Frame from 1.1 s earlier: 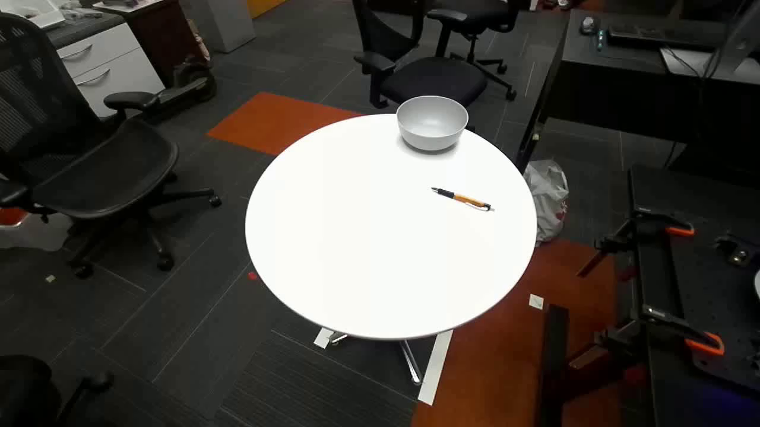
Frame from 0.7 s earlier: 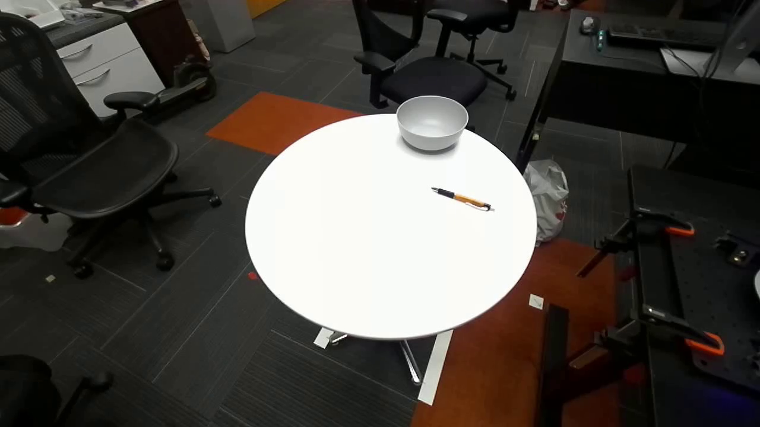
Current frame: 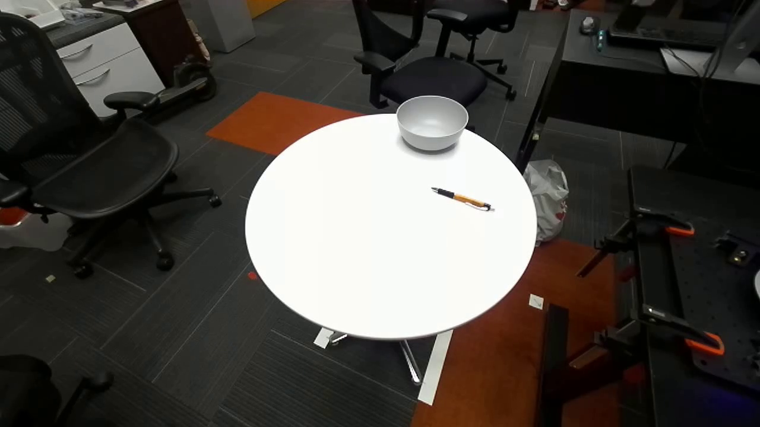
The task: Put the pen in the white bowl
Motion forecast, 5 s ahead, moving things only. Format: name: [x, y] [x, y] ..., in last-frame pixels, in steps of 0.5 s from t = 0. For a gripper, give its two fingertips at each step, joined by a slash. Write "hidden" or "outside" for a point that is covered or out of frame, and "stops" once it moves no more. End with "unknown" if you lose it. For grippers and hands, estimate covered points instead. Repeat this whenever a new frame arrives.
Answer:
orange and black pen: [463, 199] [463, 199] [463, 199] [463, 199] [463, 199] [463, 199] [460, 195] [453, 178] [444, 123] [441, 78] [437, 79]
gripper: outside/[622, 24] [546, 95]/[539, 122] [513, 149]/[500, 178] [495, 174]/[478, 202] [478, 176]/[459, 203] [468, 181]/[452, 203] [455, 186]/[450, 192] [440, 175]/[437, 178] [431, 108]/[428, 111] [429, 64]/[425, 68] [426, 71]/[424, 75]

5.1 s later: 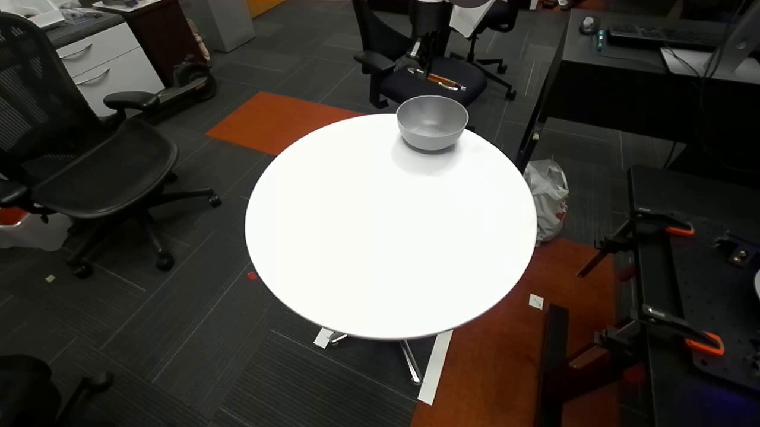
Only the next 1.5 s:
orange and black pen: [437, 79] [435, 104] [433, 128] [432, 132]
gripper: [425, 73]/[423, 77] [421, 86]/[418, 89] [423, 83]/[414, 95] [427, 75]/[410, 98]

